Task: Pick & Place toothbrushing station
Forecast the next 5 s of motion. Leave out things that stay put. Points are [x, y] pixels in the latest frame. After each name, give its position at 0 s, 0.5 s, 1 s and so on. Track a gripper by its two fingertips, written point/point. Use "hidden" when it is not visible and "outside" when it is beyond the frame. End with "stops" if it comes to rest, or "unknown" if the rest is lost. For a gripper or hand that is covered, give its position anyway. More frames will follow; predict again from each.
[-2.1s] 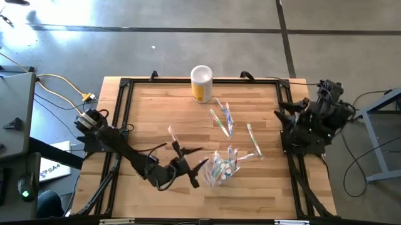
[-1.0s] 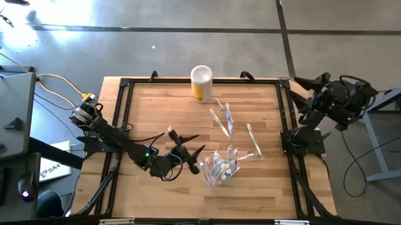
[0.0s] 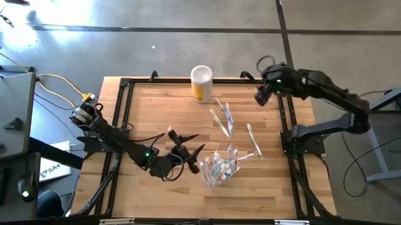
wrapped green toothbrush: [255, 141] [255, 141] [255, 141] [255, 141] [256, 139] [262, 129] [268, 123] [264, 134] [257, 153] [251, 159] [244, 161]
robot's left gripper: [199, 135]/[205, 144] [199, 137]/[205, 146] [201, 140]/[206, 150] [201, 141]/[206, 151] [204, 149]/[206, 159] [203, 151]/[206, 161] stops
robot's right gripper: [254, 85]/[261, 78] [259, 117]/[265, 113] [252, 129]/[257, 125] [250, 134]/[256, 130] [252, 134]/[254, 131] [258, 124]/[258, 124] [262, 115]/[262, 115] [257, 137]/[257, 137] [259, 159]/[259, 158] [253, 153]/[253, 153] [245, 163]/[245, 163]

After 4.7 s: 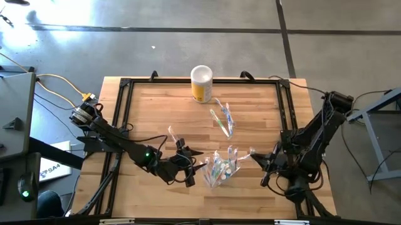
wrapped green toothbrush: [249, 157] [241, 163] [232, 165] [229, 162] [227, 163] [222, 166] stops
robot's left gripper: [204, 154]/[207, 164] [204, 154]/[206, 164] [204, 154]/[206, 164] [204, 156]/[206, 166] [204, 156]/[207, 166] [204, 155]/[207, 165] [204, 155]/[206, 165] [181, 141]/[188, 145] [172, 139]/[181, 140] [171, 139]/[179, 139] [171, 141]/[178, 142]
robot's right gripper: [251, 153]/[251, 153] [242, 162]/[242, 162] [230, 165]/[230, 164] [231, 157]/[231, 157] [231, 161]/[231, 160] [231, 167]/[231, 162] [234, 171]/[233, 158] [250, 168]/[251, 154] [254, 175]/[253, 161] [258, 181]/[256, 167] [258, 182]/[256, 168]

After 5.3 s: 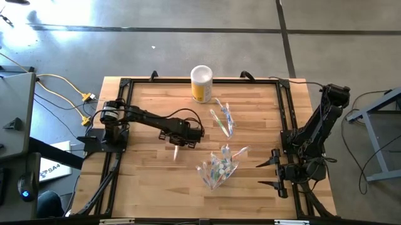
wrapped pink toothbrush: [178, 142] [182, 142] [190, 155] [205, 175] [215, 178] [212, 173] stops
robot's left gripper: [174, 142]/[175, 143] [177, 141]/[177, 141] [189, 149]/[189, 149] [208, 181]/[208, 181] [219, 180]/[219, 180] [214, 173]/[214, 173] [215, 178]/[215, 178] [217, 182]/[217, 182] [218, 186]/[219, 188] [221, 188]/[222, 190] [216, 184]/[218, 187]
robot's right gripper: [258, 182]/[256, 168] [258, 181]/[256, 168] [259, 180]/[257, 168] [259, 180]/[257, 168] [263, 189]/[259, 177] [269, 197]/[262, 186] [269, 197]/[262, 185] [268, 197]/[262, 185] [270, 200]/[263, 188] stops

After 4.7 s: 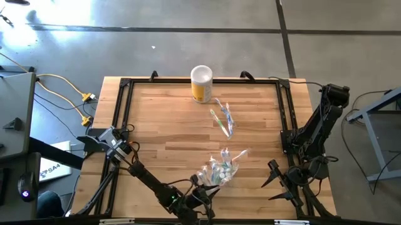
robot's left gripper: [219, 186]/[220, 188] [216, 182]/[219, 189] [212, 182]/[217, 190] [203, 170]/[209, 177] [192, 134]/[200, 142] [177, 111]/[183, 118] [171, 109]/[177, 117] [166, 106]/[171, 114] [164, 94]/[169, 102] [165, 93]/[168, 102] [167, 97]/[171, 105]
robot's right gripper: [269, 200]/[262, 188] [269, 200]/[262, 189] [267, 190]/[262, 178] [267, 127]/[271, 118] [269, 105]/[275, 94] [251, 77]/[262, 71] [229, 92]/[235, 85] [235, 99]/[240, 95] [226, 103]/[232, 100] [227, 106]/[233, 103] [227, 112]/[232, 109]

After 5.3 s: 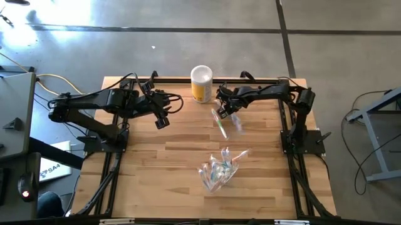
wrapped blue toothbrush: [234, 118] [237, 115] [244, 124] [243, 142] [237, 164] [232, 186] [230, 175] [228, 164] [227, 166] [227, 169] [226, 171]
robot's left gripper: [168, 98]/[171, 106] [168, 97]/[171, 106] [174, 98]/[177, 106] [181, 99]/[185, 107] [194, 109]/[197, 117] [197, 121]/[199, 130] [197, 125]/[199, 134] stops
robot's right gripper: [231, 110]/[234, 108] [230, 105]/[230, 105] [240, 106]/[241, 106] [247, 143]/[248, 143] [241, 163]/[242, 162] [231, 188]/[231, 187] [237, 171]/[237, 170] [231, 158]/[231, 157] [228, 156]/[228, 156] [227, 163]/[227, 161] [229, 169]/[229, 160]

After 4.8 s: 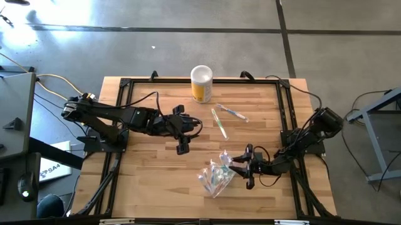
robot's right gripper: [229, 167]/[229, 161] [229, 171]/[229, 159] [228, 173]/[226, 162] [228, 174]/[225, 163] [228, 173]/[226, 167] [231, 168]/[229, 160] [232, 169]/[230, 161] [240, 141]/[240, 133] [243, 104]/[247, 99] [244, 109]/[248, 105] [240, 113]/[243, 109]

